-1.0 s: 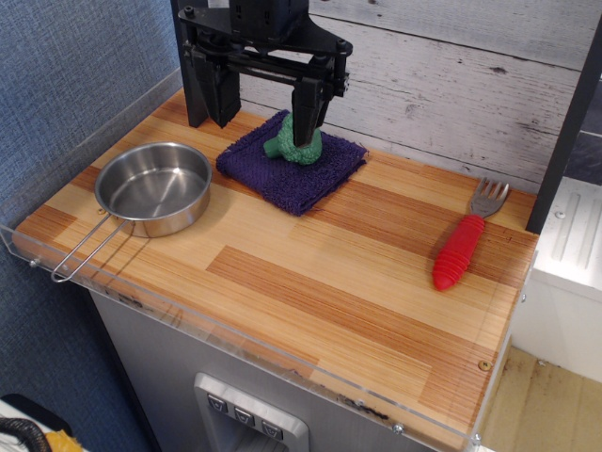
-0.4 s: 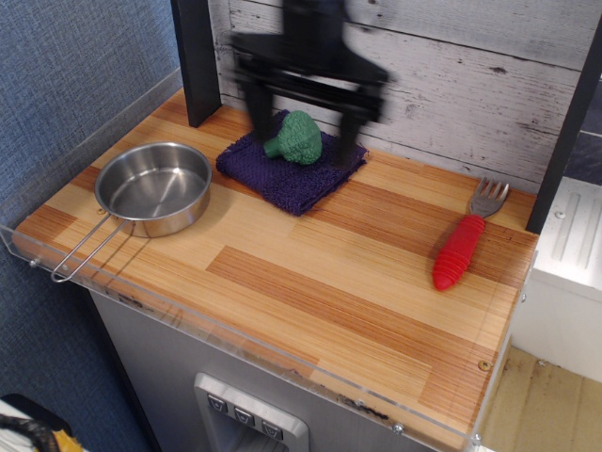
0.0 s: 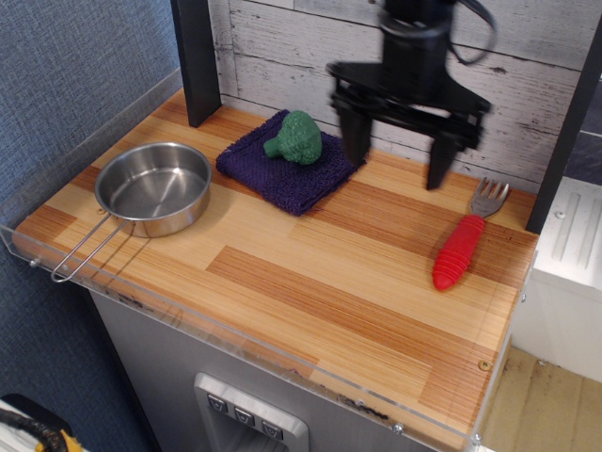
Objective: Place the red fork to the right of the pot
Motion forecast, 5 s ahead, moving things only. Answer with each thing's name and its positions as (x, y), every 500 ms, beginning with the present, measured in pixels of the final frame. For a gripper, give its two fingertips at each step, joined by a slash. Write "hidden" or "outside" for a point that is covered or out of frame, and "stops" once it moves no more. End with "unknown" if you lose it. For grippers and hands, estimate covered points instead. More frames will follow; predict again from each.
red-handled fork: (468, 235) (468, 235) (468, 235) (472, 237) (474, 238) (437, 211) (296, 262) (241, 251) (221, 243) (211, 253) (207, 250)
black robot gripper: (356, 165)/(433, 189) (386, 213)/(459, 237) (409, 252)/(480, 276) (435, 262)/(486, 281) (439, 266)/(478, 281) (396, 235)/(439, 253) (246, 287)/(291, 311) (195, 277)/(234, 295) (178, 264)/(213, 281) (168, 271)/(206, 288) (160, 266)/(217, 287)

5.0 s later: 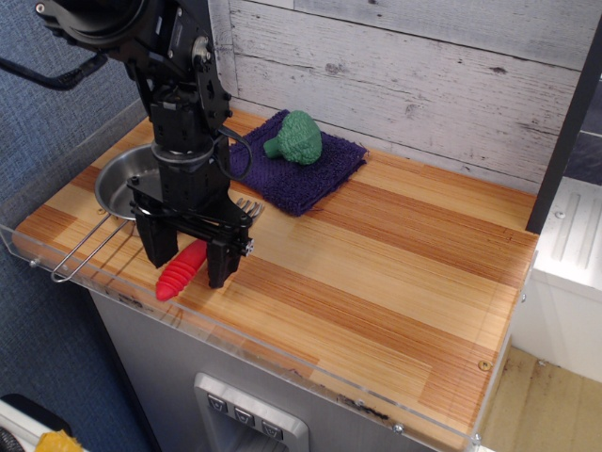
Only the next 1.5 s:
black robot gripper: (160, 266)/(217, 287) (172, 243)/(232, 270) (195, 171)/(268, 205) (229, 184)/(303, 218)

